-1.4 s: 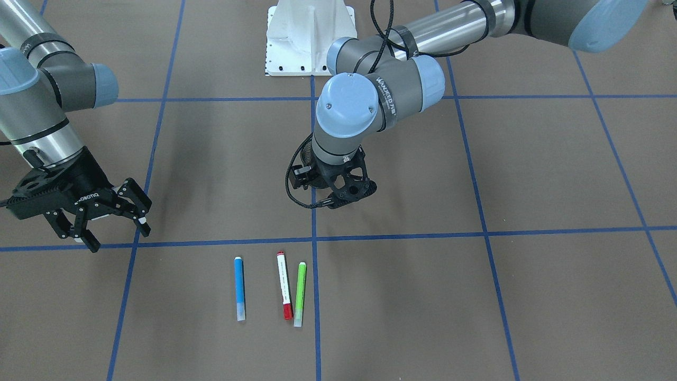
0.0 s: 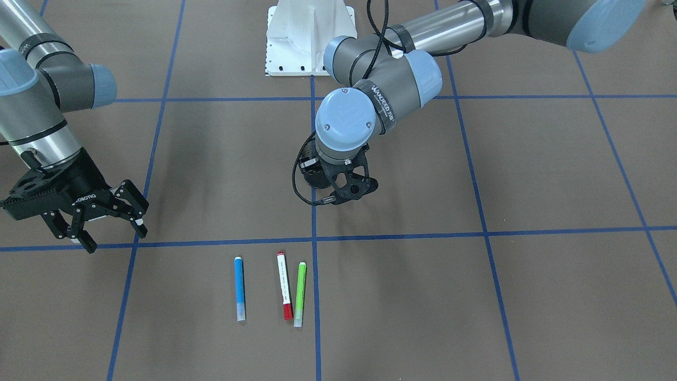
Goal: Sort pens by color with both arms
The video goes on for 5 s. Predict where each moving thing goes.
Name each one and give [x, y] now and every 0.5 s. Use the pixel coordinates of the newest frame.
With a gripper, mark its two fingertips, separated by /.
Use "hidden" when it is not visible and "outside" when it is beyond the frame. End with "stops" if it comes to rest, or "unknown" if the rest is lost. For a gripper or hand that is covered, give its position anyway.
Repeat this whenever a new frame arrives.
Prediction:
yellow marker pen: hidden hidden hidden hidden [379, 211] [374, 263] [368, 282] [362, 292] [356, 301] stops
robot's left gripper: [342, 161]/[316, 170] [333, 164]/[326, 167] [336, 159]/[329, 162] [359, 137]/[351, 139] [393, 187]/[384, 189] [386, 240]/[378, 242] [370, 285]/[363, 287] [356, 287]/[343, 290] [376, 246]/[333, 249] [471, 196]/[426, 193] [596, 171]/[548, 165]
robot's right gripper: [144, 236]/[97, 250] [142, 236]/[95, 249] [138, 234]/[92, 248] [139, 235]/[92, 248] [136, 236]/[89, 249] [131, 234]/[84, 247] [127, 230]/[80, 242] [127, 230]/[81, 242] [126, 231]/[79, 243] [102, 232]/[55, 245] [22, 234]/outside

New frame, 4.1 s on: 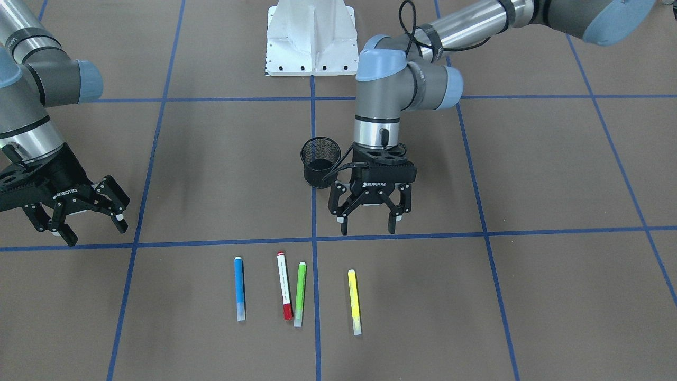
robot's left gripper: [389, 235]/[345, 236] [498, 190]/[451, 186] [615, 167]/[568, 160] outside/[636, 150] outside/[644, 150] outside/[639, 145] stops
robot's right gripper: [124, 231]/[77, 243] [92, 232]/[44, 245] outside outside outside outside outside stops

